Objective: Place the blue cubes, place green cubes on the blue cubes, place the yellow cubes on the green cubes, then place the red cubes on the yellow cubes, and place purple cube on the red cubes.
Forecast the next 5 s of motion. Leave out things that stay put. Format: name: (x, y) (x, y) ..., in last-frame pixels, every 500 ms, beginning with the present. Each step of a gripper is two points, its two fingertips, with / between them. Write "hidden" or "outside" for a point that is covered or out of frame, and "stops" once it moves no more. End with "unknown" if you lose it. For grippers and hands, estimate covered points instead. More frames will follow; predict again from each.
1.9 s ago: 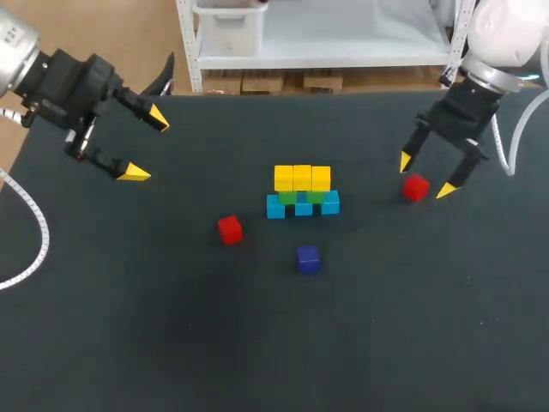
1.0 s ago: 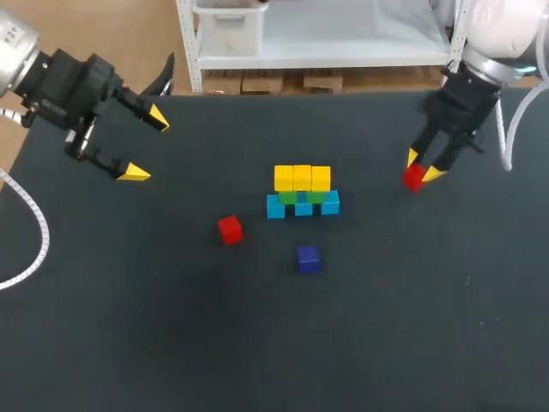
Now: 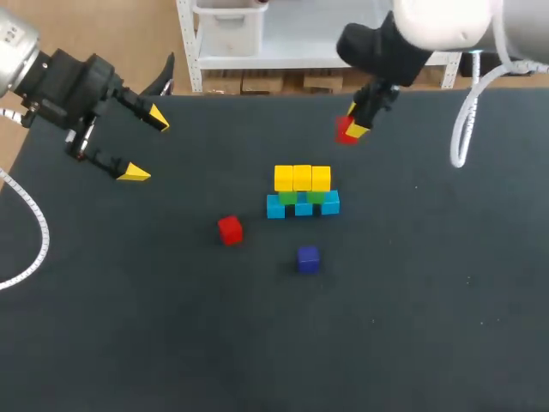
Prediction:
red cube: (347, 130) (330, 145) (317, 158) (313, 163) stops
robot's right gripper: (352, 134)/(351, 122) (329, 153)/(328, 141) (321, 162)/(320, 150) (318, 168)/(317, 156) (318, 168)/(317, 156) (317, 169)/(317, 157) (317, 170)/(317, 158) (319, 177)/(317, 147) (332, 159)/(330, 124) (404, 134)/(402, 96) (453, 155)/(448, 117)

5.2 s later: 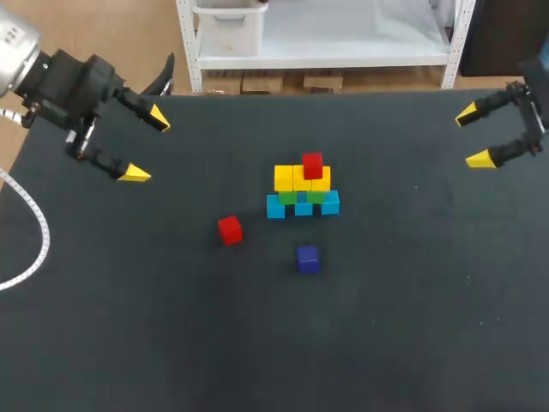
red cube: (230, 230) (230, 230) (230, 230) (230, 230) (230, 230) (230, 230) (237, 220) (245, 199) (254, 160) (270, 154) (284, 158)
robot's left gripper: (166, 129)/(148, 175) (213, 178)/(176, 223) (242, 190)/(199, 224) (253, 215)/(208, 240) (250, 217)/(205, 238) (242, 218)/(213, 230) (241, 222)/(226, 229) (246, 187)/(234, 198) (250, 144)/(244, 157) (273, 145)/(270, 160) (281, 148)/(279, 162)

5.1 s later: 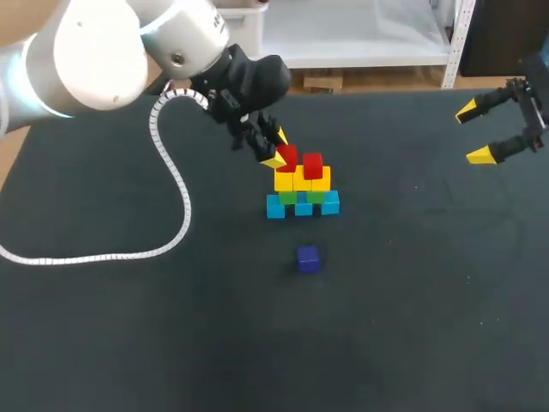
red cube: (287, 159) (294, 162) stops
robot's left gripper: (283, 149)/(281, 163) (292, 154)/(291, 166) (289, 154)/(288, 166) (291, 153)/(290, 166) (292, 155)/(292, 168) (292, 156)/(292, 168) (293, 154)/(292, 169) (290, 138)/(288, 174) (249, 125)/(244, 164) (250, 176)/(243, 220) (287, 223)/(296, 272)

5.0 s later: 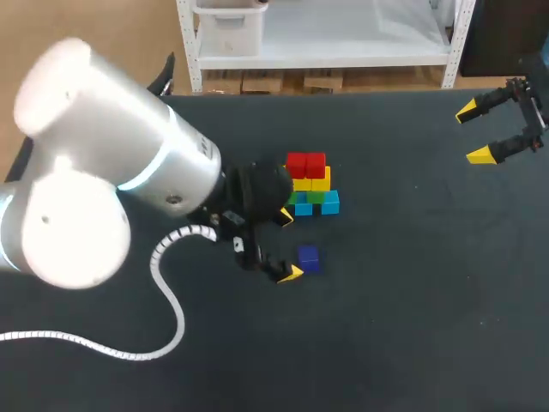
purple cube: (308, 259) (308, 259) (308, 259) (308, 242) (307, 221) (289, 162) (304, 150) stops
robot's left gripper: (287, 223)/(296, 272) (298, 227)/(305, 274) (303, 231)/(310, 276) (308, 246)/(310, 261) (304, 208)/(306, 224) (290, 149)/(290, 165) (306, 138)/(305, 152) (309, 138)/(308, 152) (307, 139)/(306, 152) (308, 140)/(307, 154) (309, 133)/(306, 164)

